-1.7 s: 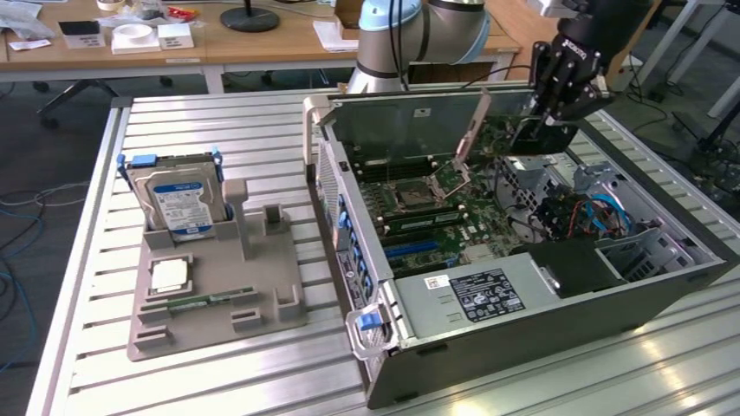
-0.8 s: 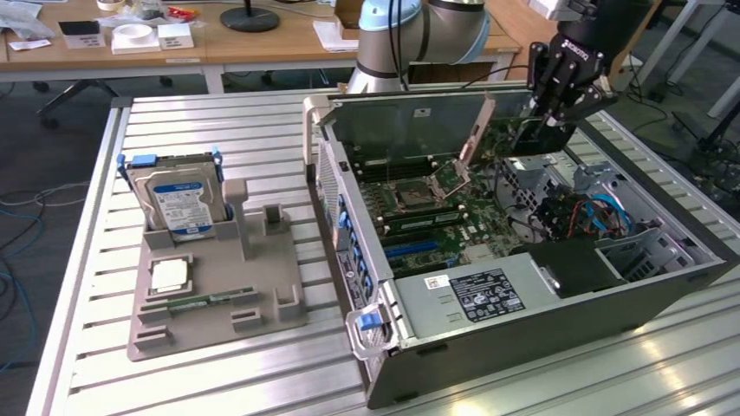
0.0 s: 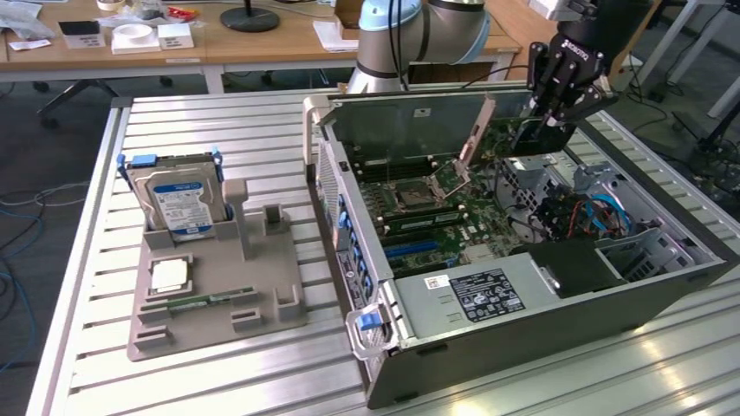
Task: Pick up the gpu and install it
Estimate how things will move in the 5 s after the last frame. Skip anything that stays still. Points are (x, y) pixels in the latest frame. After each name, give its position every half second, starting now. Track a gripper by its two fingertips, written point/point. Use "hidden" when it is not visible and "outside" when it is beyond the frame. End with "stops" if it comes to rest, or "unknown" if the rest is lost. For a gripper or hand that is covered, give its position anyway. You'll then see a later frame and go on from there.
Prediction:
graphics card with metal bracket: (518, 136) (518, 136) (518, 137) (518, 138) (518, 139) (517, 139) (515, 140) (513, 140) (508, 141) (504, 142) (498, 142)
black two-finger gripper: (538, 131)/(533, 122) (538, 131)/(533, 122) (537, 131)/(533, 123) (537, 133)/(532, 125) (536, 134)/(532, 126) (536, 135)/(531, 127) (535, 135)/(530, 127) (534, 135)/(529, 127) (529, 135)/(525, 127) (524, 136)/(520, 128) (519, 136)/(515, 128)

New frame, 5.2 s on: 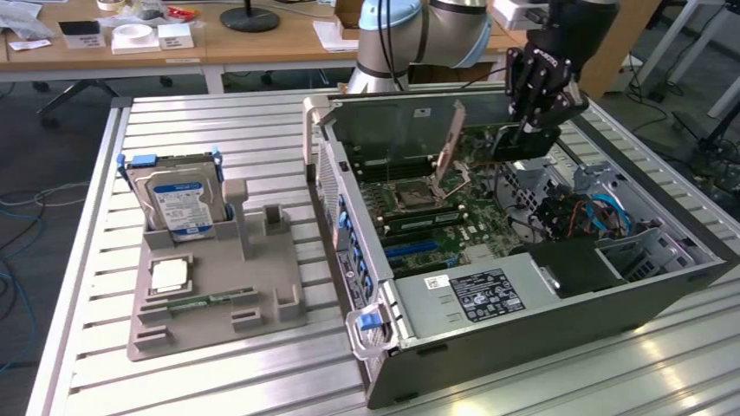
graphics card with metal bracket: (496, 142) (495, 143) (494, 144) (491, 146) (489, 147) (489, 147) (488, 148) stops
black two-finger gripper: (517, 136)/(512, 128) (516, 137)/(511, 129) (514, 138)/(510, 130) (512, 140)/(508, 132) (510, 141)/(505, 133) (510, 141)/(505, 133) (509, 143)/(504, 135) (508, 146)/(503, 138) stops

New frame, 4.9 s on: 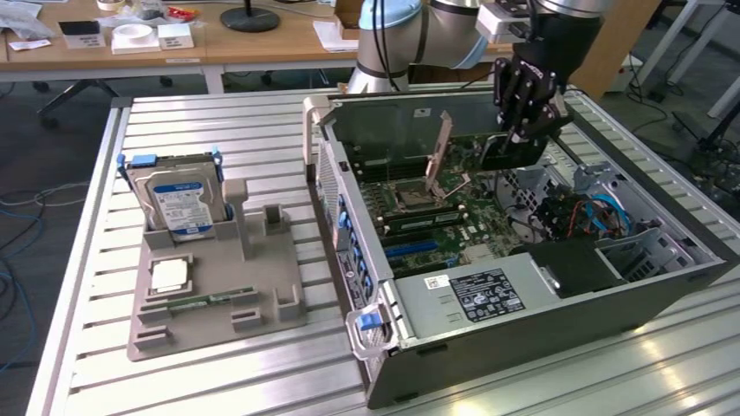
graphics card with metal bracket: (484, 151) (482, 152) (480, 153) (479, 155) (477, 159) (475, 161) (474, 161) (472, 162) stops
black two-finger gripper: (505, 147)/(501, 139) (503, 148)/(498, 139) (501, 148)/(497, 140) (500, 150)/(495, 142) (497, 155)/(492, 147) (496, 156)/(491, 148) (494, 158)/(490, 150) (492, 159)/(488, 150) stops

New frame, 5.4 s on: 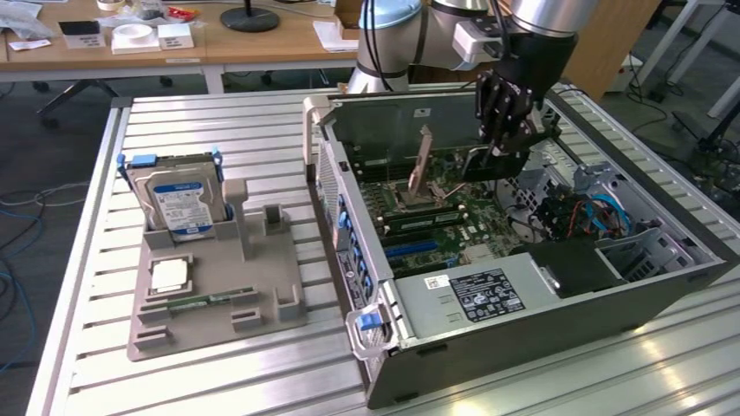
graphics card with metal bracket: (466, 164) (466, 164) (466, 164) (466, 164) (466, 164) (465, 164) (466, 167) (465, 171) (464, 174) stops
black two-finger gripper: (486, 161)/(481, 153) (486, 161)/(481, 153) (486, 161)/(481, 153) (486, 161)/(481, 153) (486, 161)/(481, 153) (484, 161)/(480, 153) (485, 164)/(481, 156) (485, 167)/(480, 159) (483, 171)/(479, 163) (481, 174)/(477, 166) (480, 176)/(475, 168)

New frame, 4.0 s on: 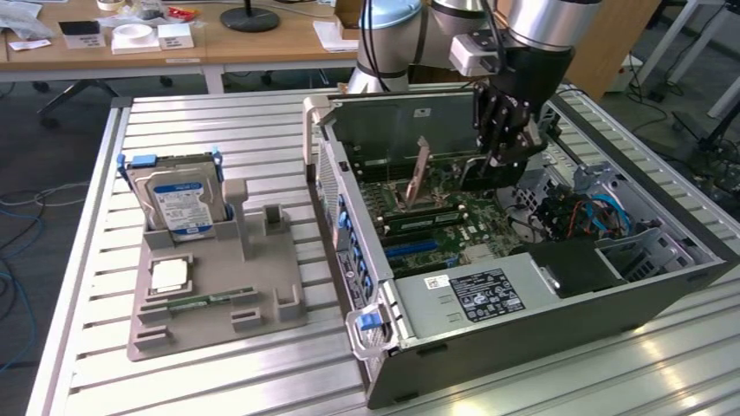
graphics card with metal bracket: (464, 174) (462, 177) (461, 179) (459, 182) (457, 184) (455, 187) (452, 190) (450, 193) (446, 195) (443, 199) (441, 202)
black two-finger gripper: (483, 171)/(479, 163) (481, 174)/(477, 166) (480, 176)/(475, 168) (478, 179)/(473, 171) (476, 182)/(471, 174) (473, 185)/(469, 177) (471, 188)/(466, 180) (468, 191)/(464, 183) (465, 193)/(460, 185) (462, 197)/(457, 189) (459, 201)/(455, 193)

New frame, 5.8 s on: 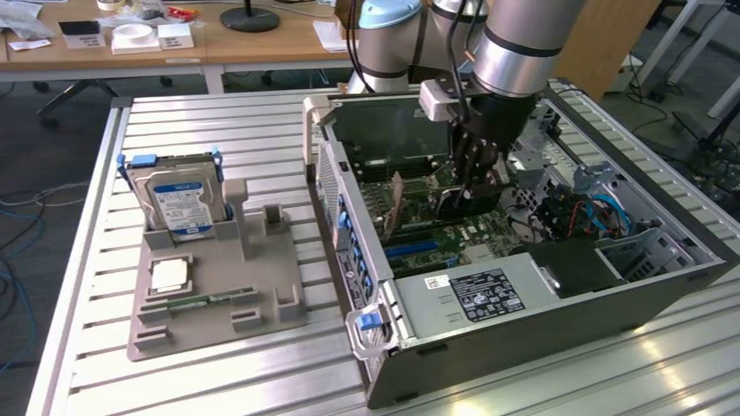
graphics card with metal bracket: (438, 205) (437, 205) (437, 206) (436, 207) (434, 209) (431, 212) (429, 214) (427, 215) (424, 217) stops
black two-finger gripper: (457, 203)/(452, 195) (456, 204)/(451, 196) (455, 205)/(451, 197) (454, 206)/(450, 198) (452, 208)/(447, 200) (449, 210)/(444, 202) (446, 213)/(441, 205) (443, 215)/(439, 207) (441, 217)/(437, 209) (438, 220)/(434, 212) (436, 222)/(432, 214)

